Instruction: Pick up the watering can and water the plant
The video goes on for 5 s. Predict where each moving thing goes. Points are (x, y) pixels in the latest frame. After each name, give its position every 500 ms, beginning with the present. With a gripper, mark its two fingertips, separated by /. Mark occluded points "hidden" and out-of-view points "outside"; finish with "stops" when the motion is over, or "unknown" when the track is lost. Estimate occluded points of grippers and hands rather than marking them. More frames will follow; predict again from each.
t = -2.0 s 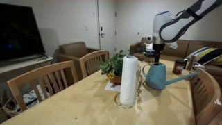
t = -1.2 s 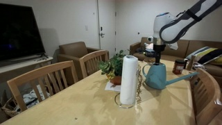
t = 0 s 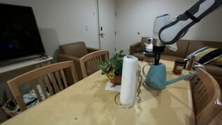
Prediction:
teal watering can: (158, 77) (157, 76) (157, 76) (155, 75) (153, 73) (159, 72) (163, 71) (162, 72) (159, 72) (159, 72) (163, 73)
gripper: (157, 63)/(156, 67) (156, 65)/(156, 66) (156, 65)/(156, 66) (155, 65)/(154, 66) (154, 64)/(153, 65) (164, 62)/(163, 63) (169, 61)/(168, 62) (169, 62)/(167, 63) (166, 65)/(164, 65) (170, 64)/(168, 64) (176, 65)/(174, 65)

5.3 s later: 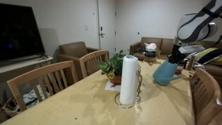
teal watering can: (165, 73) (166, 75) (167, 77) (169, 76) (171, 74) (172, 75) (173, 76) (173, 75) (172, 74) (171, 72) (161, 65)
gripper: (174, 66)/(173, 66) (174, 66)/(172, 66) (177, 70)/(175, 70) (180, 70)/(177, 70) (182, 69)/(180, 69) (182, 69)/(180, 69) (184, 71)/(182, 70) (186, 71)/(183, 70) (184, 68)/(182, 67) (183, 70)/(181, 69) (172, 66)/(170, 65)

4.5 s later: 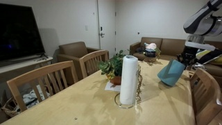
teal watering can: (171, 73) (161, 66) (159, 64) (160, 66) (162, 67) (164, 68) (167, 69) (169, 73) (168, 73) (169, 74) (170, 75)
gripper: (184, 70)/(181, 69) (173, 67)/(171, 66) (170, 62)/(168, 61) (174, 63)/(172, 62) (175, 66)/(173, 65) (178, 64)/(176, 63) (180, 66)/(177, 65) (182, 70)/(180, 69) (184, 70)/(177, 68) (189, 69)/(174, 66) (192, 65)/(176, 62)

